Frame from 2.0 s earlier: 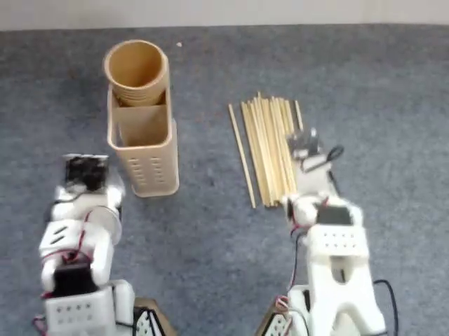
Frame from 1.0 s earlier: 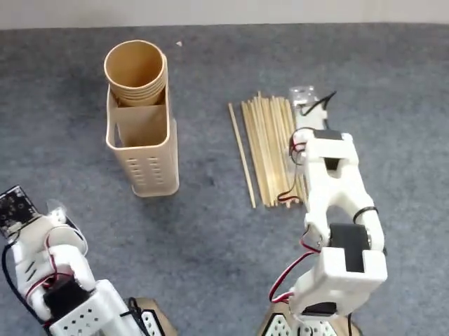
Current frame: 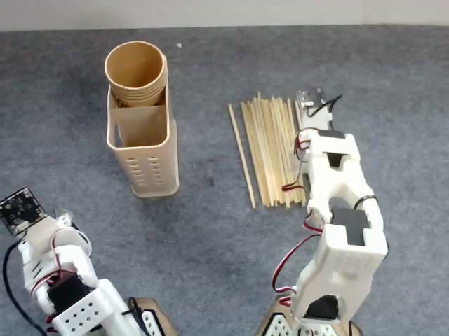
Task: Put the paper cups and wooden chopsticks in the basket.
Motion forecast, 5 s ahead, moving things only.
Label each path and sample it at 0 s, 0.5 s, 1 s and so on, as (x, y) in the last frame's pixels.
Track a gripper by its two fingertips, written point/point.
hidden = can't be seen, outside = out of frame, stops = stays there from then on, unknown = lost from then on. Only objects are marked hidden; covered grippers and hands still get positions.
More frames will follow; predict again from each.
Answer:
wooden chopstick: (304, 150) (304, 107) (226, 46) (161, 50) (158, 83) (159, 105) stops
wooden chopstick: (281, 150) (281, 150) (281, 150) (281, 150) hidden (281, 150) (280, 148) (281, 143) (288, 133) (288, 136) (288, 130)
wooden chopstick: (285, 150) (285, 150) hidden (285, 150) hidden (285, 150) (284, 148) (284, 142) (284, 132) (284, 135) (287, 136)
wooden chopstick: (289, 150) (289, 150) hidden (289, 150) hidden hidden hidden (287, 142) (288, 134) (289, 136) (291, 138)
wooden chopstick: (293, 150) (293, 150) hidden (293, 150) hidden hidden hidden hidden (291, 135) (293, 136) hidden
right gripper: (303, 162)/(309, 162) (302, 126)/(308, 126) (222, 73)/(232, 70) (155, 67)/(168, 61) (185, 94)/(203, 86) (256, 130)/(278, 125) (280, 155)/(300, 152) (280, 157)/(297, 155) (286, 143)/(297, 141) (288, 147)/(300, 145) (290, 155)/(302, 153)

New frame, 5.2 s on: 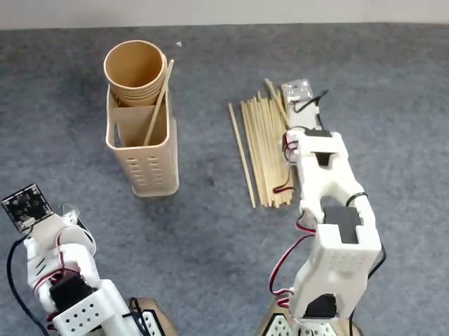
wooden chopstick: (288, 127) (276, 125) (264, 123) (255, 121) stops
wooden chopstick: (289, 136) (262, 103) (235, 69) (195, 45) (143, 62) (142, 76) (159, 78) (154, 78) (163, 92) (177, 109) (191, 126)
wooden chopstick: (292, 139) (265, 104) (238, 70) (198, 44) (146, 54) (152, 85) (168, 81) (164, 97) stops
wooden chopstick: hidden hidden hidden (200, 43) (142, 53) (138, 62) (168, 60) (168, 106) (165, 122) (165, 128) (165, 133)
right gripper: (290, 158)/(303, 156) (260, 120)/(274, 117) (229, 81)/(244, 79) (187, 54)/(203, 51) (137, 81)/(152, 78) (144, 108)/(159, 106) (163, 102)/(178, 100) (149, 106)/(174, 98) (182, 119)/(207, 111) (229, 132)/(251, 127) (275, 146)/(294, 142)

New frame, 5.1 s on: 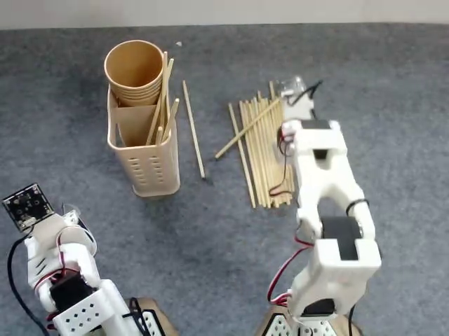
beige plastic basket: (144, 133) (144, 133) (144, 133) (144, 133) (144, 133) (144, 133) (156, 135) (170, 138) stops
stack of paper cups: (136, 74) (136, 74) (136, 74) (136, 74) (136, 74) (136, 74) (180, 106) (235, 146) stops
wooden chopstick: (159, 104) (159, 104) (159, 104) (159, 104) (159, 104) (159, 104) (184, 148) (214, 202) stops
wooden chopstick: (255, 121) (255, 121) (255, 121) (229, 109) (218, 104) (218, 104) (214, 104) (209, 104) (209, 103) stops
wooden chopstick: (163, 99) (163, 99) (163, 99) (163, 99) (163, 99) (163, 99) (186, 147) (214, 206) stops
wooden chopstick: (165, 134) (165, 134) (165, 134) (165, 134) hidden hidden hidden (212, 198) (211, 201) stops
left gripper: (65, 223)/(74, 218) (65, 223)/(74, 218) (65, 223)/(74, 218) (65, 223)/(74, 218) (65, 223)/(74, 218) (65, 223)/(74, 218) (70, 221)/(79, 216) (76, 219)/(86, 214) (77, 193)/(90, 189) (78, 168)/(94, 164) (86, 150)/(105, 140)
right gripper: (285, 148)/(303, 146) (283, 150)/(297, 148) (292, 147)/(298, 146) (239, 72)/(248, 69) (139, 68)/(150, 64) (141, 79)/(157, 71) (182, 94)/(198, 87) (232, 112)/(248, 105) (249, 127)/(266, 121) (267, 142)/(285, 137) (279, 170)/(295, 166)

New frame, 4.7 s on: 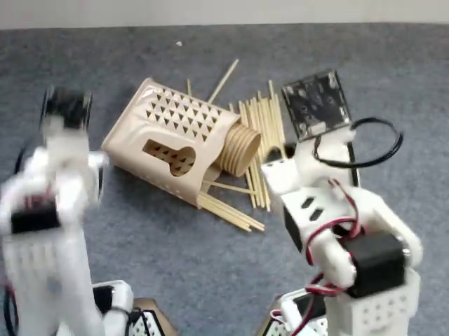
beige plastic basket: (170, 141) (169, 140) (168, 139) (159, 135) (131, 116) (133, 113) (137, 118) stops
stack of paper cups: (236, 148) (234, 145) (233, 143) (216, 125) (150, 61) (129, 55) (134, 60) stops
wooden chopstick: (216, 204) (215, 202) (215, 200) (215, 195) (217, 184) (215, 190) (217, 192) stops
wooden chopstick: (212, 208) (211, 205) (211, 202) (211, 196) (212, 182) (210, 197) stops
wooden chopstick: (210, 204) (210, 202) (209, 199) (208, 192) (188, 153) (115, 85) (118, 90) stops
left gripper: (79, 158)/(95, 154) (91, 145)/(111, 131) (102, 135)/(123, 114) (99, 138)/(118, 117) (91, 144)/(103, 125) (89, 141)/(99, 125) (49, 128)/(61, 113) (0, 105)/(11, 92) (6, 144)/(20, 136) (76, 216)/(87, 213) (78, 228)/(89, 225)
right gripper: (274, 148)/(292, 144) (282, 185)/(297, 181) (289, 214)/(302, 211) (289, 213)/(302, 211) (290, 213)/(302, 210) (293, 213)/(304, 211) (293, 213)/(304, 211) (293, 213)/(304, 211) (271, 190)/(286, 186) (215, 190)/(230, 181) (216, 197)/(230, 188)

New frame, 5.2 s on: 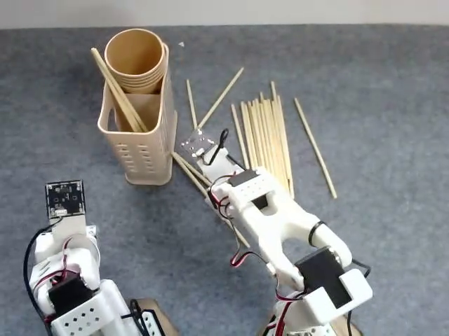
wooden chopstick: (217, 193) (217, 193) hidden hidden hidden hidden (232, 144) (196, 91) (146, 44) (115, 82) (115, 92)
wooden chopstick: (210, 200) (210, 200) (210, 202) hidden hidden hidden (230, 145) (197, 99) (150, 59) (118, 91) (121, 124)
right gripper: (216, 200)/(230, 190) (208, 196)/(222, 186) (213, 213)/(226, 202) (203, 213)/(216, 202) (208, 216)/(217, 208) (214, 212)/(220, 205) (230, 181)/(237, 177) (196, 100)/(206, 96) (138, 44)/(150, 39) (118, 63)/(133, 53) (195, 100)/(214, 90)

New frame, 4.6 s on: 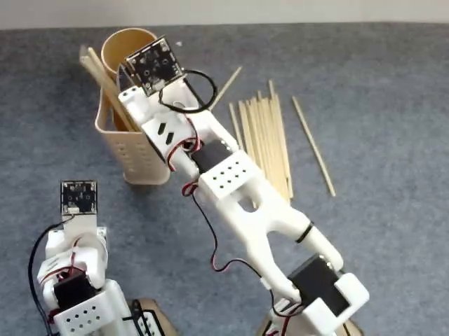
wooden chopstick: (112, 102) (123, 130) stops
few wooden chopsticks: (275, 150) hidden (275, 150) (277, 149) (279, 147) (264, 91) (189, 32) (136, 28) (128, 22) (202, 8) (232, 46)
right gripper: (119, 67)/(137, 55) (214, 108)/(233, 99) (267, 150)/(288, 145) (271, 157)/(289, 154) (275, 154)/(286, 152) (262, 105)/(273, 102) (184, 36)/(196, 31) (120, 24)/(139, 19) (111, 18)/(132, 13) (183, 3)/(204, 1) (220, 52)/(240, 46)

